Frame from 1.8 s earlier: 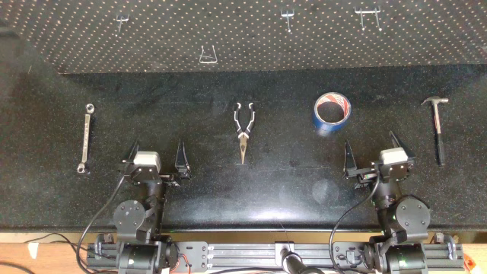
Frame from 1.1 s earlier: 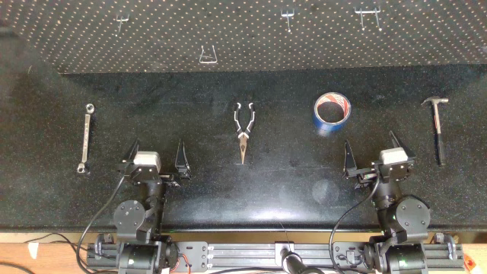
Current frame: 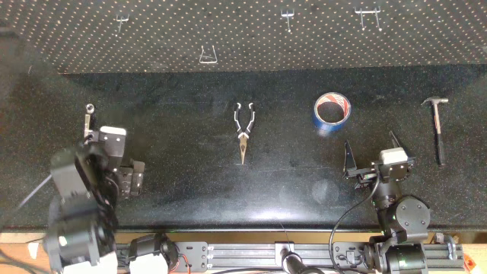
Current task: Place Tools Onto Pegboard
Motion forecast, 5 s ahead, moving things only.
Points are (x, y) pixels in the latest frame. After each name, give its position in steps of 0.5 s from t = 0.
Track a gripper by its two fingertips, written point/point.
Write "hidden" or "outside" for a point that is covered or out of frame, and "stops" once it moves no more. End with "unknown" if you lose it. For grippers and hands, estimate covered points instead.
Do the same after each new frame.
silver ring wrench: (86, 139) (86, 139) (86, 139) (83, 137) (85, 127) (115, 86) (115, 71) (126, 67) (123, 65) (129, 52) (136, 46)
left gripper: (99, 156)/(140, 161) (78, 140)/(114, 142) (66, 127)/(95, 127) (74, 125)/(91, 125) (83, 118)/(88, 118) (113, 88)/(119, 88) (115, 76)/(121, 75) (124, 72)/(130, 71) (122, 68)/(128, 68) (117, 59)/(143, 56) (127, 77)/(163, 72)

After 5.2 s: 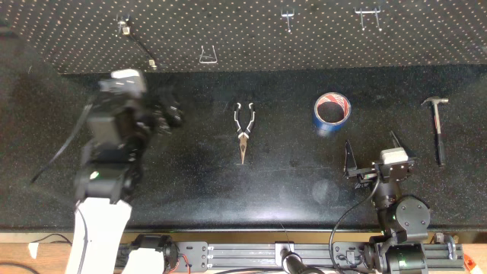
black and white needle-nose pliers: (243, 131) (243, 131) (243, 131) (243, 131) (243, 131) (244, 131) (230, 132) (211, 113) (196, 79) (182, 45) (189, 46)
left gripper: (135, 91)/(172, 86) (227, 115)/(259, 115) (229, 115)/(261, 115) (229, 114)/(260, 114) (230, 113)/(261, 113) (233, 113)/(256, 113) (221, 113)/(240, 114) (202, 94)/(222, 94) (188, 62)/(207, 59) (174, 30)/(193, 24) (180, 31)/(198, 27)

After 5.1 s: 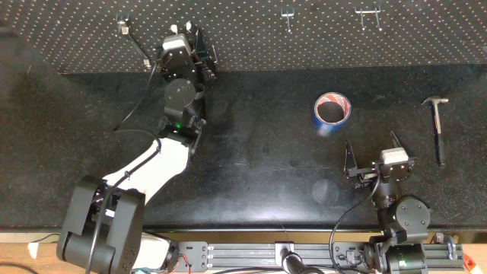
black and white needle-nose pliers: (190, 46) (201, 48) (207, 51) stops
blue tape roll: (332, 112) (332, 112) (332, 112) (332, 112) (332, 112) (332, 112) (332, 112) (332, 112) (333, 113) (317, 82) (291, 27)
left gripper: (181, 31)/(199, 27) (189, 35)/(211, 31) (169, 52)/(207, 46) (118, 121)/(159, 109) (119, 146)/(159, 134) (131, 144)/(176, 138) (135, 139)/(180, 137) stops
right gripper: (347, 139)/(392, 130) (347, 139)/(392, 130) (347, 139)/(392, 130) (348, 139)/(393, 130) (348, 139)/(393, 130) (348, 139)/(393, 130) (342, 136)/(385, 128) (312, 118)/(349, 115) (308, 112)/(327, 111) (301, 85)/(307, 84) (277, 37)/(282, 35)

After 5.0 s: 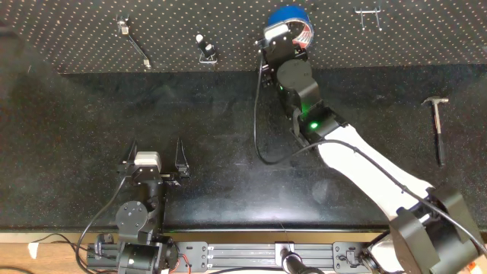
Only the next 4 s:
claw hammer with black handle: (438, 128) (438, 128) (438, 128) (437, 128) (430, 119) (398, 76) (366, 32) stops
right gripper: (277, 37)/(282, 35) (272, 37)/(287, 32) (358, 123)/(396, 123) (400, 133)/(421, 133) (427, 134)/(436, 134) (393, 101)/(411, 102) (358, 68)/(386, 70) (345, 118)/(390, 107) (355, 136)/(399, 132)

